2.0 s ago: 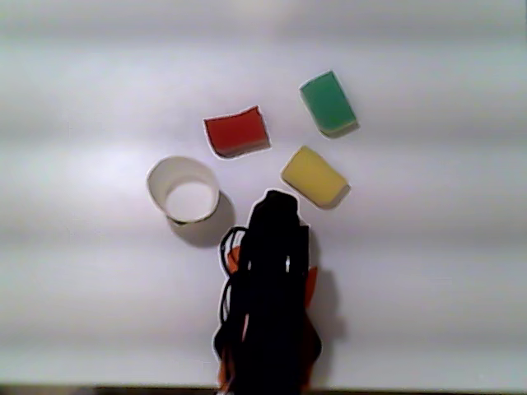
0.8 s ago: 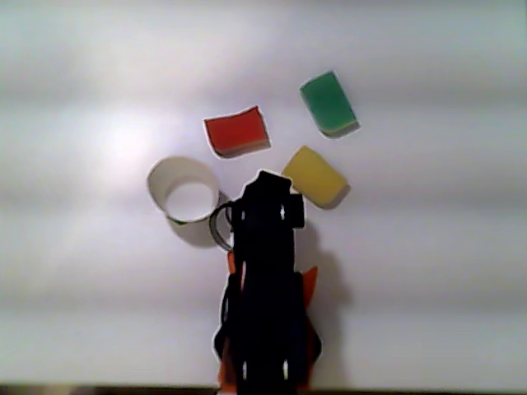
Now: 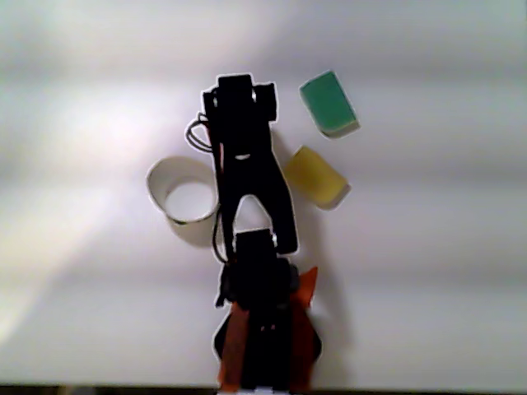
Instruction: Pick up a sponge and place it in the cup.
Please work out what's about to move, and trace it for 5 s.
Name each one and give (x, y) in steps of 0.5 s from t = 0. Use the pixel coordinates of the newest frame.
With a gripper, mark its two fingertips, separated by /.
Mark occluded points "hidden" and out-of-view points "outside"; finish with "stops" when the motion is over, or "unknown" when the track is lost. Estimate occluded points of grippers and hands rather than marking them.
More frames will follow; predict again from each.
red sponge: hidden hidden hidden hidden hidden hidden (234, 87) (175, 110) (179, 160) (169, 169) (181, 185)
black robot gripper: (242, 143)/(243, 154) (231, 128)/(240, 156) (224, 104)/(240, 153) (227, 108)/(241, 154) (233, 119)/(241, 149) (237, 121)/(240, 143) (233, 77)/(236, 99) (172, 100)/(179, 121) (174, 151)/(184, 170) (163, 160)/(175, 179) (175, 176)/(187, 195)

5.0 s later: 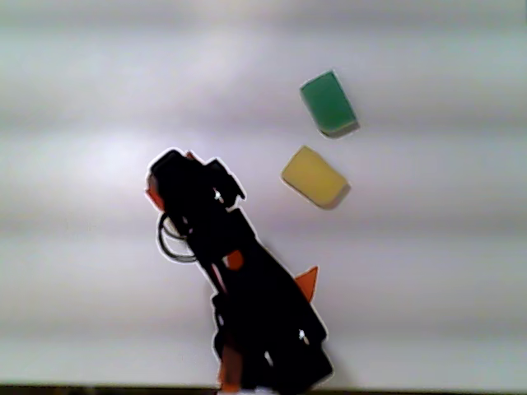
red sponge: (181, 185) (189, 193) (196, 200) stops
white paper cup: (184, 197) (191, 200) (197, 202) stops
black robot gripper: (175, 176)/(187, 195) (175, 154)/(191, 187) (179, 135)/(198, 179) (261, 134)/(260, 156) (278, 178)/(275, 189) (278, 193)/(276, 202) (277, 203)/(275, 210) stops

